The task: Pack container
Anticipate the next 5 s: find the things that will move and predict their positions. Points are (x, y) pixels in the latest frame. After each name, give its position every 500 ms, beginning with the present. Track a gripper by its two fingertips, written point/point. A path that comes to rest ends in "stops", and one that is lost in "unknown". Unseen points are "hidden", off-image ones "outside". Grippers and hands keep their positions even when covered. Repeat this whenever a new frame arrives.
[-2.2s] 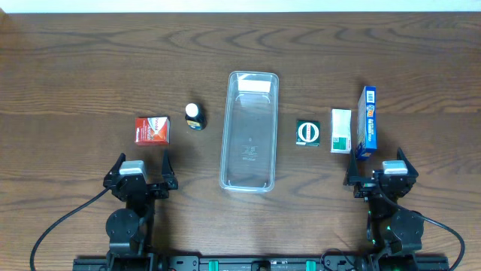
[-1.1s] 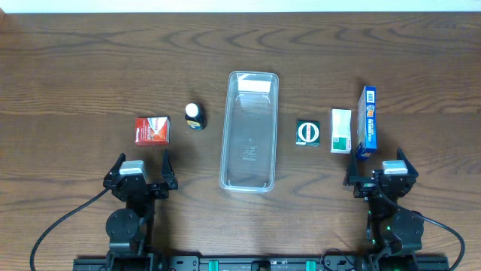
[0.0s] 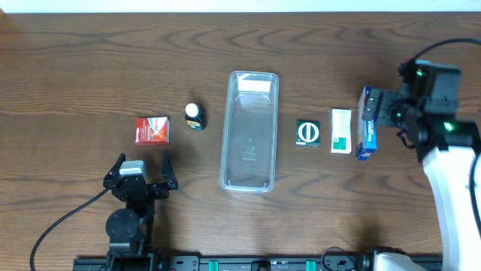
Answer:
blue and white carton: (367, 123) (367, 123) (352, 102) (325, 67) (264, 87) (248, 104) (245, 111) (241, 116) (243, 116) (249, 116) (249, 119)
robot's right gripper: (368, 98)/(409, 104) (362, 122)/(380, 127) (371, 123)/(371, 123) (345, 68)/(345, 68) (263, 94)/(263, 94) (252, 108)/(252, 108) (245, 109)/(246, 109) (245, 104)/(251, 105) (238, 99)/(238, 99) (241, 102)/(241, 102) (258, 102)/(258, 102)

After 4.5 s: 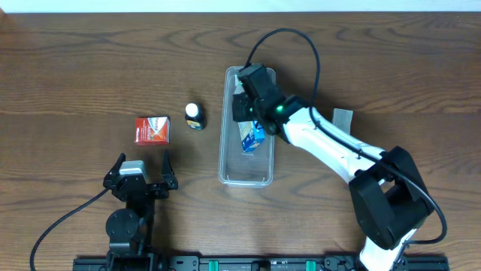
blue and white carton: (249, 116) (249, 119) (250, 122) (249, 123) (249, 123) (247, 123) (244, 124) (243, 125) (243, 123) stops
robot's right gripper: (241, 102)/(241, 102) (258, 102)/(258, 102) (231, 128)/(231, 128) (240, 144)/(240, 144) (241, 147)/(241, 147) (248, 137)/(248, 137) (239, 149)/(239, 149) (239, 150)/(239, 150) (228, 154)/(228, 154) (228, 159)/(228, 159) (237, 140)/(237, 140)

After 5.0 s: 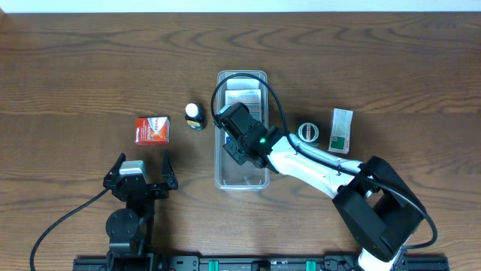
robot's right gripper: (237, 139)/(237, 139) (233, 157)/(233, 157) (232, 149)/(232, 149) (238, 145)/(238, 145) (228, 164)/(228, 164) (232, 151)/(232, 151) (238, 138)/(238, 138) (242, 127)/(255, 116) (337, 106)/(363, 113) (328, 128)/(353, 135) (334, 129)/(345, 133)

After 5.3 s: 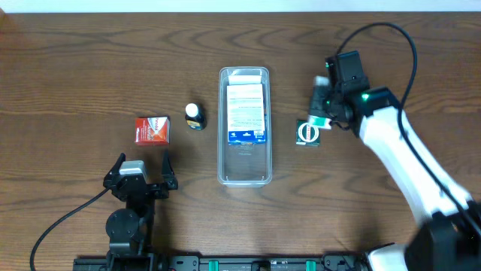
slim white and green box: (322, 102) (263, 101) (246, 112) (247, 114) (247, 114) (247, 114) (247, 114) (245, 114) (236, 119) stops
robot's right gripper: (313, 99)/(327, 101) (242, 98)/(258, 96) (225, 101)/(243, 98) (246, 107)/(250, 106) (253, 94)/(255, 93) (252, 109)/(253, 109) (242, 114)/(243, 114) (256, 105)/(257, 105) (250, 117)/(250, 117) (245, 110)/(248, 108) (239, 131)/(240, 131)

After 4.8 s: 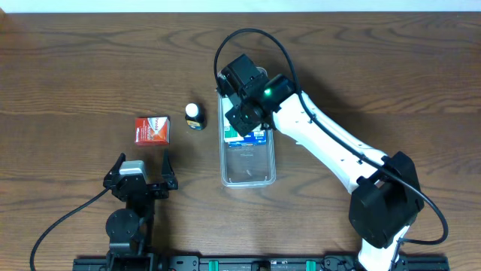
slim white and green box: (233, 120) (233, 120) (233, 116) (234, 104) stops
dark green square box: hidden (308, 132) (308, 132) hidden (308, 132) (308, 132) (308, 128) (303, 125) (279, 120) (255, 116) (255, 116)
robot's right gripper: (240, 120)/(241, 119) (237, 147)/(237, 147) (234, 139)/(234, 139) (238, 115)/(238, 115) (273, 99)/(296, 92) (295, 117)/(329, 122) (298, 134)/(321, 137) (294, 113)/(313, 115) (238, 107)/(258, 103) (239, 109)/(267, 106) (247, 107)/(254, 106)

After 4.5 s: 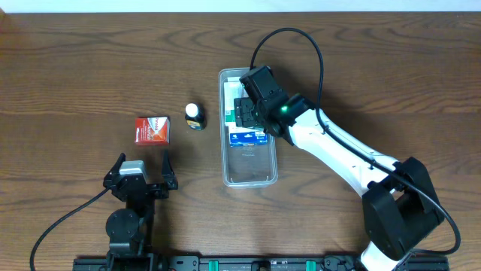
red and white box: (153, 130) (153, 130) (153, 130) (153, 130) (153, 130) (153, 130) (153, 130) (153, 130) (153, 129) (175, 119) hidden
robot's left gripper: (124, 154)/(165, 151) (124, 153)/(165, 151) (124, 153)/(165, 151) (124, 153)/(165, 151) (111, 155)/(153, 149) (108, 108)/(150, 104) (127, 125)/(163, 123) (133, 132)/(166, 131) (140, 136)/(164, 135) (135, 119)/(164, 119) (216, 139)/(244, 142)
robot's right gripper: (239, 109)/(267, 106) (247, 107)/(254, 106) (312, 72)/(330, 75) (383, 83)/(424, 105) stops

